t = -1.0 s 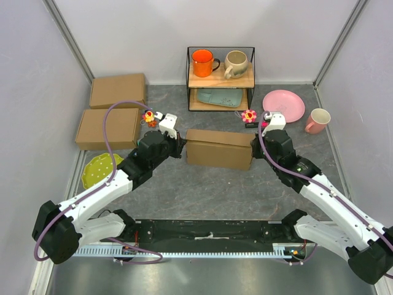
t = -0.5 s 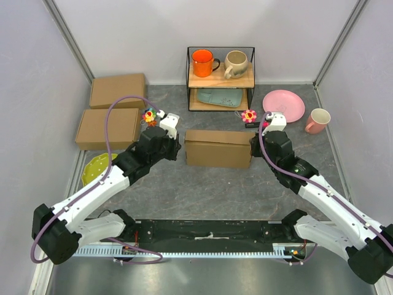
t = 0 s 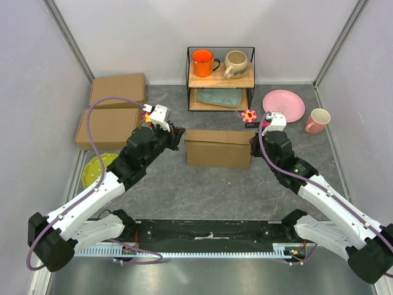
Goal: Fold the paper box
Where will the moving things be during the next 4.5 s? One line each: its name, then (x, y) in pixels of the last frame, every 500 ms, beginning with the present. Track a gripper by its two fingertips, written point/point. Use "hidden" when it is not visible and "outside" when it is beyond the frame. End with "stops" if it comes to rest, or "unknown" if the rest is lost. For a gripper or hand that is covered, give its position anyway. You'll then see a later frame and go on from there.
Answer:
brown cardboard box: (219, 148) (219, 148) (220, 148) (221, 149) (222, 149) (223, 149) (223, 149) (221, 156) (217, 162) (216, 164)
robot's left gripper: (184, 128)/(184, 128) (193, 138)/(193, 138) (193, 138)/(193, 138) (190, 126)/(190, 126) (193, 137)/(193, 137) (187, 131)/(191, 131) (191, 133)/(191, 133) (187, 151)/(187, 151) (174, 171)/(178, 172) (170, 177)/(176, 176)
robot's right gripper: (251, 140)/(251, 140) (250, 138)/(250, 138) (250, 141)/(250, 141) (253, 131)/(254, 131) (256, 144)/(256, 144) (256, 130)/(267, 131) (254, 142)/(261, 142) (254, 146)/(257, 147) (249, 167)/(262, 169) (246, 170)/(260, 173)

